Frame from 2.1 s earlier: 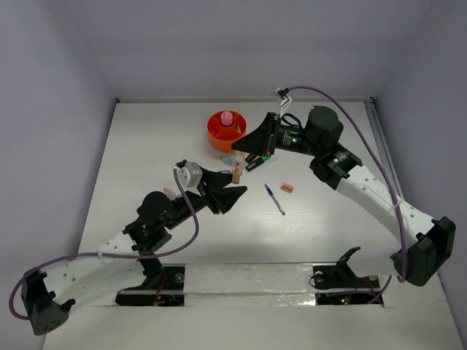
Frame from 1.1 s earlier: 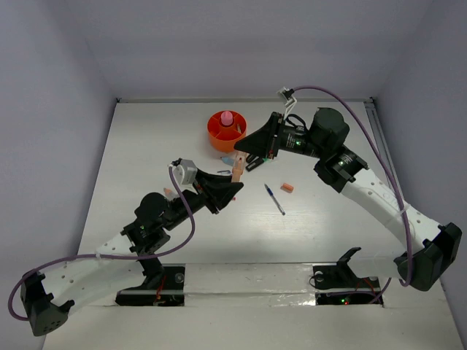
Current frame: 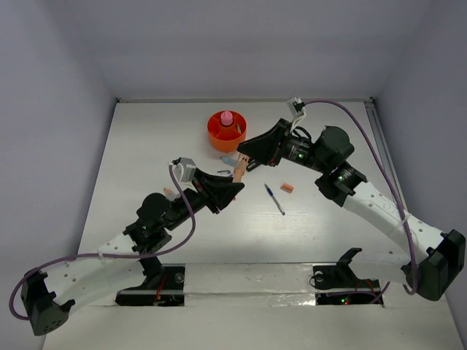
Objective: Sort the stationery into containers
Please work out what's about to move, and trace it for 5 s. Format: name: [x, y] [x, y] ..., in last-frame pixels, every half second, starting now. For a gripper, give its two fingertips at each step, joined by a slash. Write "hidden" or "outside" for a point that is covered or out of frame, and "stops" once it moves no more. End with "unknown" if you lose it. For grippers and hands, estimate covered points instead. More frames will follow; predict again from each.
translucent peach cutter: [240, 169] [237, 171] [236, 172] [236, 182] [235, 190] [234, 199] [234, 195] [237, 192] [244, 178] [246, 137] [243, 117]
robot's left gripper: [240, 179]/[243, 182] [238, 178]/[241, 181] [238, 175]/[241, 178] [239, 185]/[242, 188] [243, 197]/[245, 199] [242, 203]/[244, 205] [238, 199]/[240, 201] [228, 170]/[234, 176] [206, 157]/[218, 169] [202, 182]/[218, 191] [200, 186]/[219, 193]
robot's right gripper: [237, 148]/[238, 146] [234, 152]/[234, 151] [228, 156]/[229, 154] [228, 172]/[228, 170] [230, 184]/[230, 182] [232, 194]/[233, 192] [233, 192]/[234, 191] [233, 183]/[233, 183] [237, 170]/[238, 170] [250, 121]/[252, 121] [243, 99]/[245, 99]

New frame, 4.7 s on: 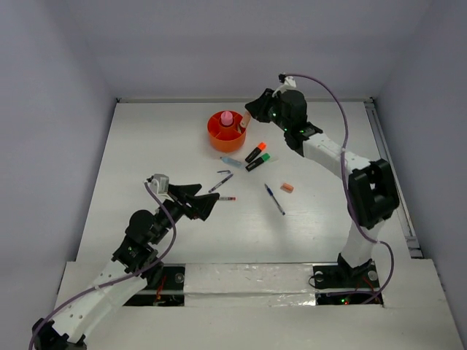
translucent peach cutter: [246, 119] [241, 118] [240, 125] [239, 126] [239, 126] [239, 126] [239, 126] [239, 126] hidden hidden hidden
grey highlighter with orange tip: hidden hidden hidden [174, 197] [174, 197] [174, 197] [174, 197] hidden [205, 154] [207, 164] [208, 165]
robot's left gripper: [201, 185]/[218, 193] [195, 182]/[214, 189] [185, 184]/[206, 184] [174, 185]/[195, 178] [151, 180]/[170, 167] [134, 182]/[152, 169] [132, 184]/[151, 171] [149, 183]/[167, 173] [192, 186]/[201, 183] [205, 178]/[210, 176] [208, 177]/[214, 175]
robot's right gripper: [247, 105]/[249, 105] [242, 104]/[244, 104] [237, 110]/[247, 110] [246, 108]/[246, 108] [189, 176]/[199, 168] [170, 201]/[182, 188] [170, 198]/[177, 190] [178, 191]/[182, 187] [201, 149]/[206, 147] [205, 164]/[209, 162] [205, 165]/[209, 163]

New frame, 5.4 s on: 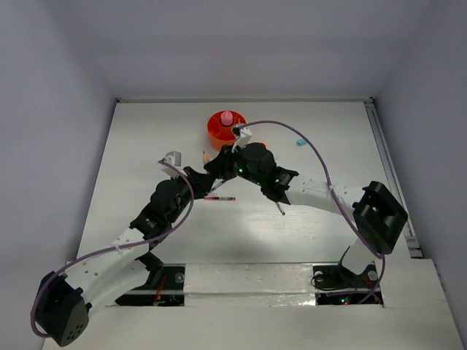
grey highlighter with orange tip: [209, 166] [211, 172] [218, 177] [221, 179] [221, 179] [220, 179] [220, 179] [220, 179] [230, 183] [238, 185] [240, 185]
orange cap: hidden [287, 187] [287, 187] [287, 187] [287, 184] [286, 183] [285, 184] [283, 183] [283, 168] [262, 152] [251, 152]
robot's left gripper: [212, 175]/[214, 175] [212, 180]/[215, 181] [220, 185]/[222, 186] [222, 189]/[224, 190] [222, 189]/[224, 190] [221, 189]/[223, 190] [221, 189]/[223, 190] [221, 189]/[223, 190] [230, 192]/[232, 193] [240, 193]/[241, 194] [244, 196]/[244, 197]
robot's right gripper: [204, 166]/[207, 165] [218, 166]/[227, 163] [274, 189]/[282, 189] [272, 191]/[288, 199] [276, 178]/[291, 186] [280, 177]/[291, 182] [278, 180]/[287, 185] [279, 179]/[284, 181] [281, 176]/[284, 177] [262, 145]/[263, 144] [245, 151]/[245, 150]

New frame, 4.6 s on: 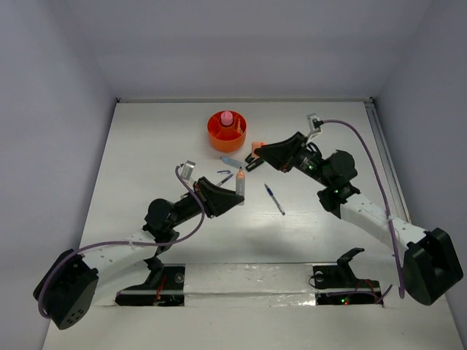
grey highlighter with orange tip: [240, 186] [240, 184] [241, 183] [241, 183] [241, 183] [245, 185] [248, 188] [252, 190] [236, 159] [228, 138] [231, 133]
orange cap: [257, 149] [250, 152] [244, 155] [243, 157] [241, 164] [246, 168] [251, 171] [256, 173] [239, 144] [230, 125] [235, 120]
robot's left gripper: [243, 195]/[243, 196] [244, 194]/[244, 195] [244, 191]/[244, 193] [244, 191]/[245, 193] [243, 190]/[244, 192] [247, 191]/[247, 193] [253, 194]/[253, 196] [252, 197]/[253, 199] [206, 173]/[221, 184] [173, 173]/[197, 180] [167, 171]/[192, 178]
robot's right gripper: [256, 147]/[256, 146] [244, 152]/[244, 151] [244, 153]/[244, 151] [243, 154]/[242, 153] [239, 164]/[239, 162] [245, 170]/[244, 168] [252, 174]/[252, 172] [252, 176]/[252, 175] [240, 138]/[243, 138] [227, 117]/[231, 117] [238, 109]/[241, 109]

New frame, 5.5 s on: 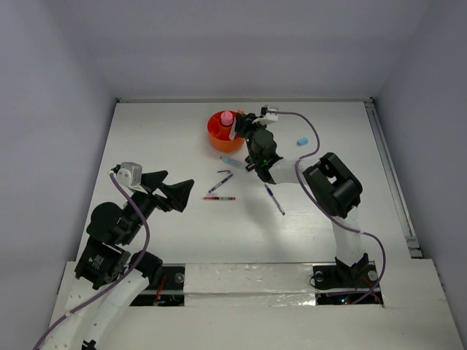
grey highlighter with orange tip: [235, 127] [233, 130] [232, 133] [231, 136] [227, 137] stops
orange cap: [240, 114] [237, 121] [234, 128] [231, 136] [224, 136] [219, 136] stops
robot's left gripper: [168, 171]/[193, 179] [169, 171]/[194, 180] [169, 170]/[194, 179] [169, 169]/[195, 178] [170, 168]/[195, 176] [171, 168]/[195, 176] [170, 168]/[195, 175] [170, 168]/[195, 175] [171, 168]/[195, 175] [170, 167]/[195, 175] [190, 175]/[208, 180]
robot's right gripper: [239, 112]/[242, 113] [238, 112]/[242, 113] [236, 116]/[245, 117] [252, 114]/[262, 115] [283, 149]/[293, 151] [291, 151]/[303, 155] [239, 150]/[250, 144] [228, 166]/[239, 157] [229, 165]/[239, 157] [231, 162]/[234, 160] [230, 164]/[234, 162]

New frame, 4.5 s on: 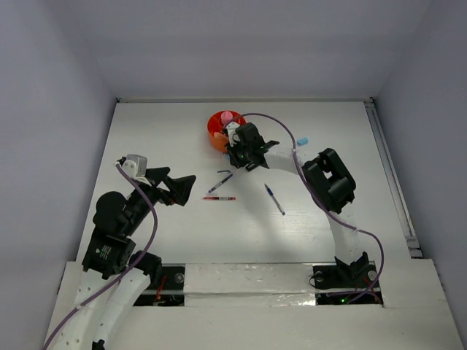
light blue highlighter: [235, 160] [234, 163] [229, 161] [226, 166] [225, 168] [223, 167] [218, 169] [213, 171] [216, 174] [218, 176] [228, 181]
light blue cap: [302, 141] [302, 141] [302, 141] [302, 141] [302, 141] [302, 141] hidden hidden hidden [302, 141] [277, 138]
robot's left gripper: [170, 167]/[195, 175] [187, 173]/[206, 179] [211, 187]/[223, 187] [227, 181]/[235, 181] [231, 179]/[234, 179] [229, 180]/[231, 180] [224, 183]/[227, 184] [216, 183]/[219, 184] [219, 186]/[221, 187] [220, 188]/[223, 189] [232, 194]/[234, 195]
robot's right gripper: [231, 162]/[234, 160] [231, 165]/[235, 163] [226, 163]/[229, 161] [223, 170]/[226, 169] [222, 172]/[226, 170] [221, 173]/[225, 172] [253, 149]/[262, 149] [290, 146]/[305, 152] [294, 140]/[308, 145] [299, 140]/[307, 142] [295, 142]/[299, 143]

